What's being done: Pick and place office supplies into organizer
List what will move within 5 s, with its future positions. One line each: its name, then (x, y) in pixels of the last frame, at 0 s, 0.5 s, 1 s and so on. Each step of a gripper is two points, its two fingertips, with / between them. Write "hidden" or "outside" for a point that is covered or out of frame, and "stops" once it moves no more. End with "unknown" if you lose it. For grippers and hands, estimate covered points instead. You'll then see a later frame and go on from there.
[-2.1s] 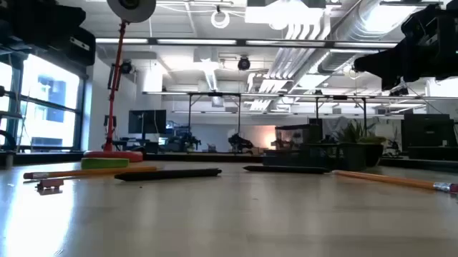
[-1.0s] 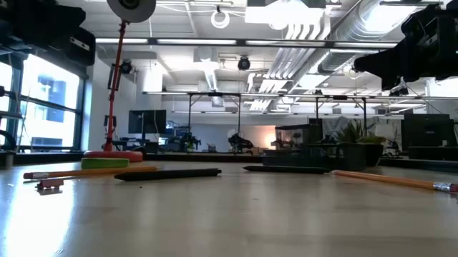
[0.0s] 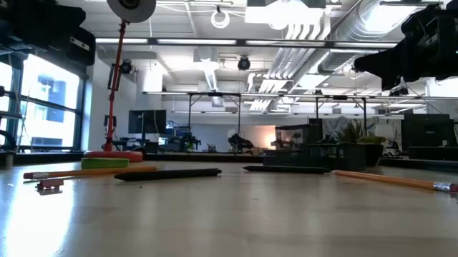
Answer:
robot's left gripper: (86, 19)/(86, 19) (86, 19)/(86, 19) (86, 19)/(86, 19) (95, 24)/(95, 24) (98, 63)/(98, 63) (117, 30)/(117, 29) (116, 37)/(116, 37) (115, 34)/(115, 34) (138, 61)/(138, 61) (189, 115)/(189, 115) (188, 149)/(193, 148)
robot's right gripper: (355, 65)/(355, 65) (355, 65)/(355, 65) (355, 65)/(355, 65) (355, 65)/(355, 65) (353, 60)/(353, 60) (349, 78)/(349, 79) (321, 122)/(320, 123) (312, 147)/(312, 148) (313, 146)/(313, 146) (309, 132)/(309, 130) (311, 116)/(311, 115)

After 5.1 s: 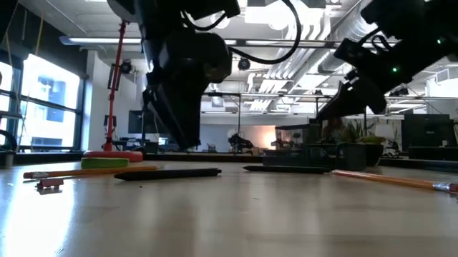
black pen: (169, 174) (171, 173) (174, 173) (176, 172) (200, 113) (224, 55) (232, 34) (230, 39) (227, 46) (231, 61) (257, 83)
robot's left gripper: (188, 149)/(196, 148) (195, 157)/(206, 155) (186, 182)/(193, 183) (199, 170)/(200, 170) (262, 81)/(262, 81) (249, 12)/(248, 12) (240, 26)/(240, 26) (240, 24)/(240, 23) (240, 29)/(239, 29) (239, 55)/(237, 44) (207, 78)/(211, 69)
robot's right gripper: (315, 118)/(315, 116) (317, 91)/(317, 91) (316, 91)/(316, 91) (315, 92)/(315, 93) (326, 80)/(322, 85) (331, 16)/(324, 23) (273, 4)/(266, 21) outside/(233, 12) (236, 2)/(235, 4) (234, 13)/(233, 13) (254, 65)/(255, 65)

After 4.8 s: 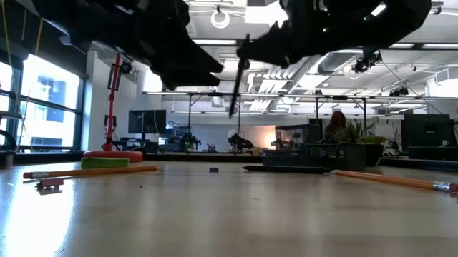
black pen: (239, 76) (279, 95) (294, 119) (291, 141) stops
robot's left gripper: (218, 83)/(221, 74) (206, 78)/(209, 71) (206, 79)/(208, 73) (201, 86)/(203, 81) (193, 99)/(195, 95) (186, 107)/(185, 103) (188, 104)/(188, 101) stops
robot's right gripper: (238, 52)/(238, 53) (277, 79)/(278, 79) (286, 96)/(288, 96) (283, 96)/(288, 97) (282, 95)/(283, 100) (309, 100)/(305, 107) (398, 107)/(378, 114) outside/(447, 162) outside/(440, 158) outside outside

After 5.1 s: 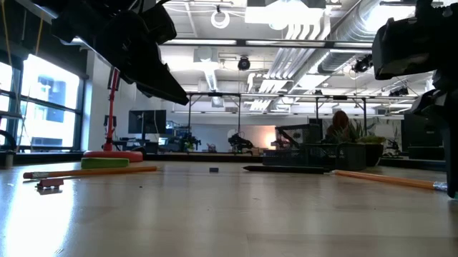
robot's right gripper: outside (454, 190)/(454, 190) (448, 190)/(448, 190) (444, 185)/(428, 185) (428, 206)/(415, 199) (433, 204)/(425, 200) (446, 158)/(431, 156) outside/(448, 162) (450, 165)/(421, 159) (418, 167)/(431, 168) (457, 209)/outside

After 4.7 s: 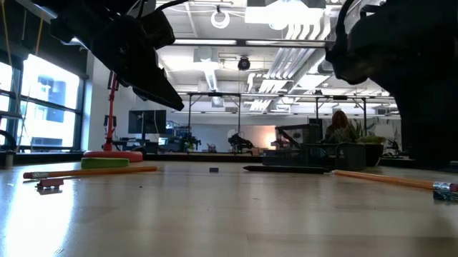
robot's right gripper: (424, 168)/(438, 169) (456, 209)/outside (453, 207)/outside (445, 200)/(447, 197) outside outside outside outside outside outside outside

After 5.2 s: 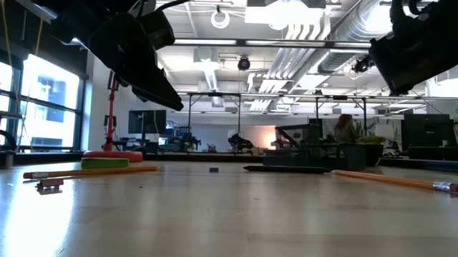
robot's left gripper: (184, 109)/(182, 105) (184, 109)/(182, 105) (184, 109)/(182, 106) (183, 110)/(181, 107) (183, 110)/(181, 107) (183, 110)/(182, 107) (179, 114)/(178, 110) (160, 126)/(159, 121) (127, 91)/(111, 87) (108, 133)/(78, 136) (101, 146)/(76, 150)
robot's right gripper: outside (401, 148)/(400, 149) (276, 127)/(279, 126) (287, 134)/(291, 133) (281, 127)/(289, 126) (287, 96)/(294, 93) (310, 101)/(316, 96) (291, 113)/(296, 107) (274, 139)/(272, 136) (248, 105)/(245, 104) (256, 127)/(252, 123)

